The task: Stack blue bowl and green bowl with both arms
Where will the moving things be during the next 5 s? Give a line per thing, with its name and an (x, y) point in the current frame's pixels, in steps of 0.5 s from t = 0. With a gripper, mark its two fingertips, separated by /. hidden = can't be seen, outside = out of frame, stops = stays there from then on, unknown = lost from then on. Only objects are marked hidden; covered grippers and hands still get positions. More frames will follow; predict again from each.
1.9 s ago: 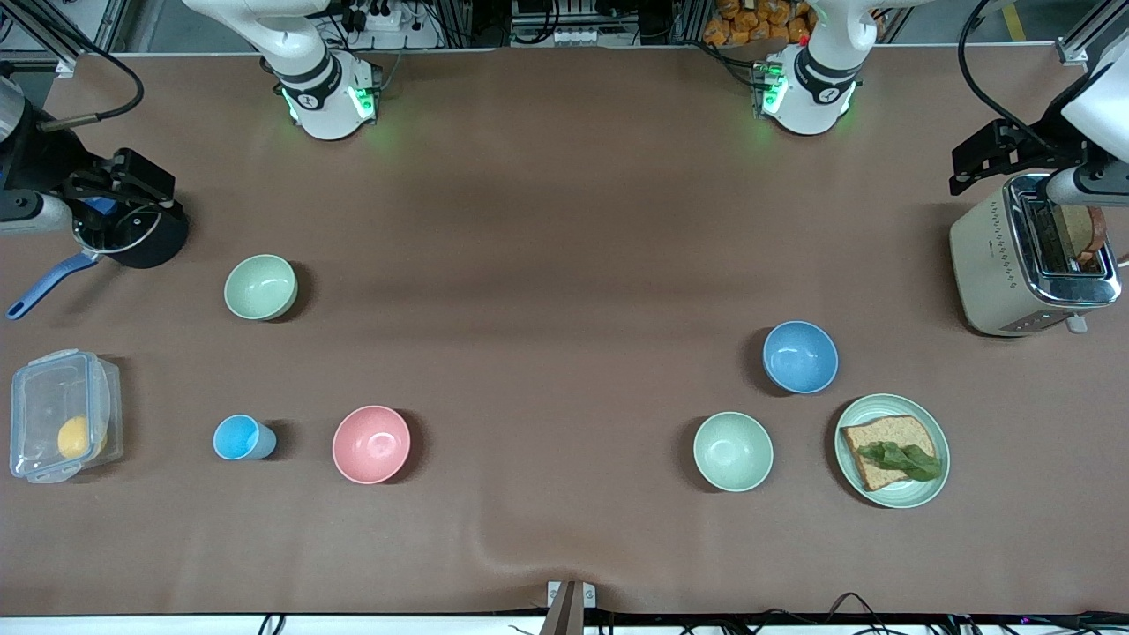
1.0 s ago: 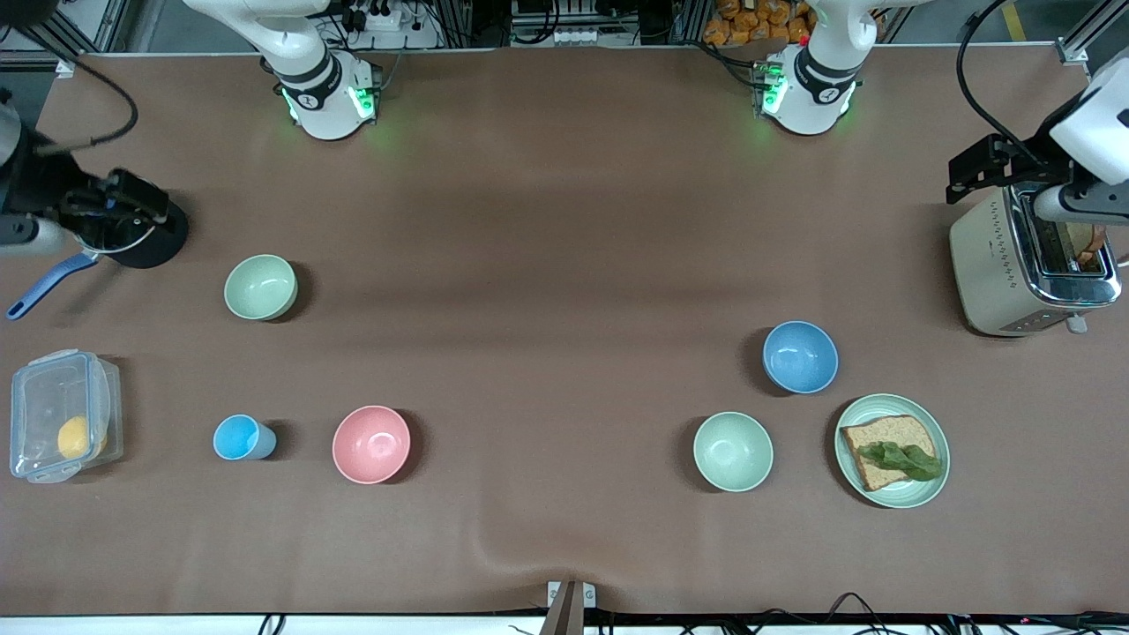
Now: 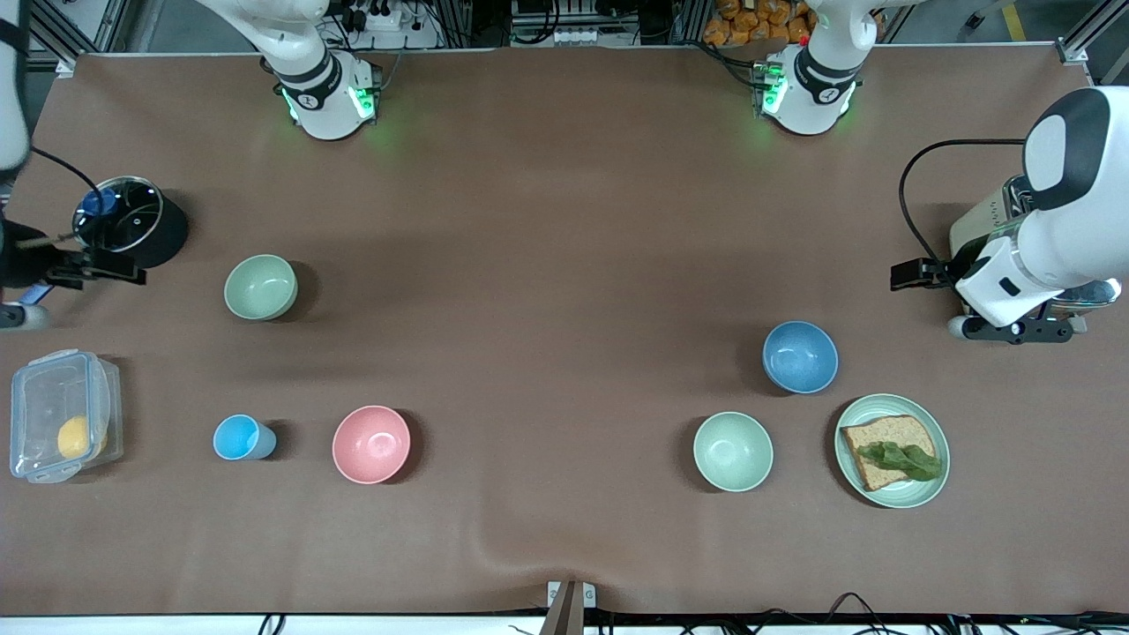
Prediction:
green bowl: (261, 288) (261, 288) (261, 288) (261, 288) (261, 288) (260, 290) (260, 294) (265, 295) (293, 293) (368, 287) (464, 280)
robot's left gripper: (895, 286)/(954, 288) (893, 293)/(952, 295) (885, 288)/(942, 290) (873, 296)/(927, 298) (853, 315)/(904, 317) (828, 337)/(876, 339) (809, 348)/(854, 350) (800, 350)/(845, 351) (803, 358)/(833, 358) (816, 363)/(820, 363) (817, 364)/(821, 364)
robot's right gripper: (85, 284)/(143, 279) (123, 310)/(174, 306) (141, 325)/(188, 318) (183, 318)/(224, 307) (208, 311)/(240, 300) (217, 309)/(238, 300) (228, 306)/(230, 305) (229, 306)/(230, 305) (262, 299)/(264, 299) (317, 287)/(318, 287) (429, 269)/(431, 270)

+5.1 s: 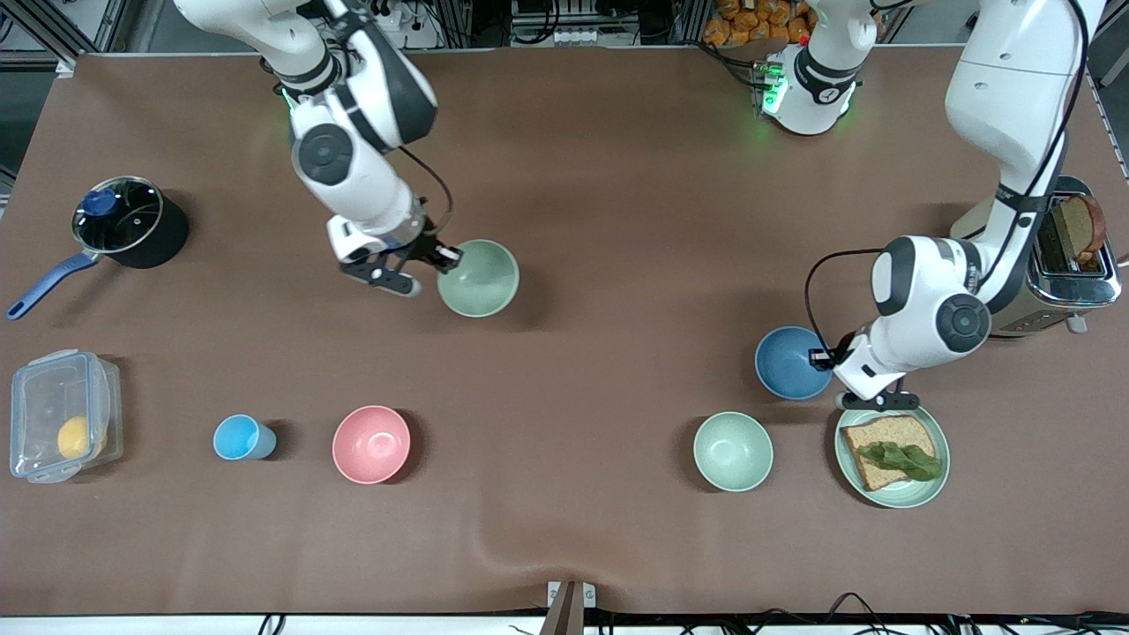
green bowl: (478, 279) (545, 273) (559, 270) stops
blue bowl: (794, 363) (813, 376) (739, 347) (686, 306) (632, 265) (602, 251) (582, 248) (574, 255) (566, 257) stops
robot's left gripper: (820, 366)/(824, 366) (838, 376)/(840, 376) (766, 345)/(769, 345) (699, 305)/(702, 305) (657, 262)/(660, 262) (617, 242)/(620, 242) (609, 249)/(611, 248) (602, 256)/(605, 256) (594, 255)/(597, 254) (588, 257)/(591, 257) (581, 259)/(594, 257)
robot's right gripper: (441, 269)/(443, 269) (513, 261)/(515, 262) (531, 257)/(532, 258) (527, 256)/(536, 261) (500, 260)/(531, 284) (485, 271)/(510, 304) (507, 264)/(524, 301) stops

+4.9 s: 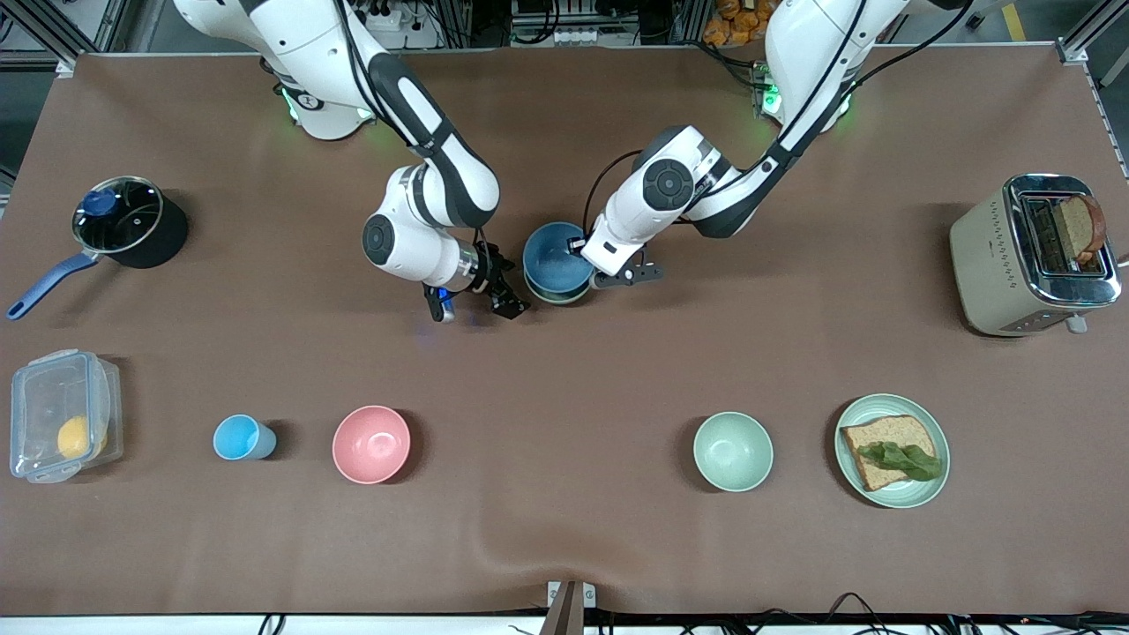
robot's left gripper: (585, 256)/(590, 256) (574, 269)/(608, 263) (607, 288)/(654, 277) (689, 293)/(741, 279) (779, 281)/(837, 274) (851, 281)/(910, 280) (866, 279)/(927, 277) (887, 259)/(952, 255) (916, 230)/(987, 225) (928, 205)/(1001, 205) (919, 204)/(996, 206)
robot's right gripper: (512, 268)/(526, 305) (512, 268)/(526, 306) (503, 271)/(519, 308) (464, 272)/(485, 308) (383, 265)/(411, 301) (284, 274)/(319, 306) (240, 281)/(284, 302) (140, 260)/(193, 266) (153, 260)/(210, 264) stops

